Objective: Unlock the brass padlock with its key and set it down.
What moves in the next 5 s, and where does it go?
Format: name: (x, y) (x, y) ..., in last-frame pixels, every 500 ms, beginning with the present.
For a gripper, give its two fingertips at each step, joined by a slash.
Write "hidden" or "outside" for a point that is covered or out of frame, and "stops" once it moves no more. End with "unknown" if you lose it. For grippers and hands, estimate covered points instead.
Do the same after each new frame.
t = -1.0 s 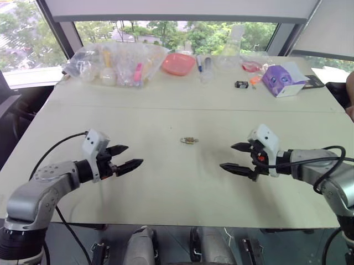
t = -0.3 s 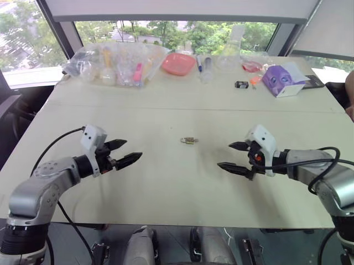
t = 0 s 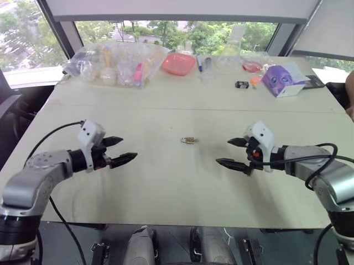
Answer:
brass padlock: (188, 140) (189, 141) (190, 141) (190, 141) (177, 128) (182, 131) (184, 135) (185, 134) (186, 131) (188, 126) (184, 126)
small silver key: (195, 140) (197, 141) (198, 141) (197, 142) (185, 128) (191, 131) (193, 134) (194, 133) (195, 130) (197, 126) (192, 127)
left gripper: (123, 139)/(138, 153) (161, 124)/(165, 146) (187, 129)/(187, 145) (195, 141)/(196, 146) (183, 125)/(183, 132) (189, 127)/(189, 137) (191, 130)/(190, 140) (192, 128)/(192, 139) (193, 125)/(192, 137) (194, 120)/(193, 131) (190, 120)/(189, 131)
right gripper: (227, 141)/(215, 160) (210, 137)/(198, 155) (209, 139)/(194, 155) (218, 137)/(200, 151) (218, 132)/(201, 139) (203, 129)/(191, 130) (194, 133)/(192, 134) (194, 131)/(192, 132) (195, 129)/(193, 129) (197, 125)/(195, 125) (193, 126)/(191, 127)

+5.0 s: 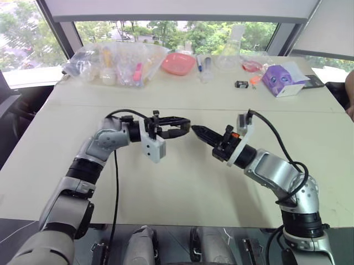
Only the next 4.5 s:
brass padlock: (184, 126) (179, 125) (182, 128) (185, 131) (188, 131) (191, 126) (187, 128) (186, 130) (190, 134) (192, 141)
small silver key: (192, 127) (189, 124) (192, 128) (195, 132) (198, 132) (201, 128) (197, 129) (196, 133) (199, 137) (200, 143)
left gripper: (190, 120)/(189, 131) (185, 119)/(185, 130) (191, 119)/(190, 136) (196, 117)/(194, 143) (183, 106)/(188, 135) (164, 102)/(175, 123) (175, 109)/(185, 131) (176, 100)/(188, 121) (159, 116)/(169, 136) (155, 128)/(165, 147)
right gripper: (193, 126)/(191, 127) (206, 128)/(197, 131) (198, 131)/(192, 133) (190, 131)/(187, 133) (189, 129)/(187, 131) (193, 125)/(191, 127) (189, 127)/(186, 129) (188, 131)/(185, 132) (191, 134)/(189, 136) (195, 140)/(193, 141)

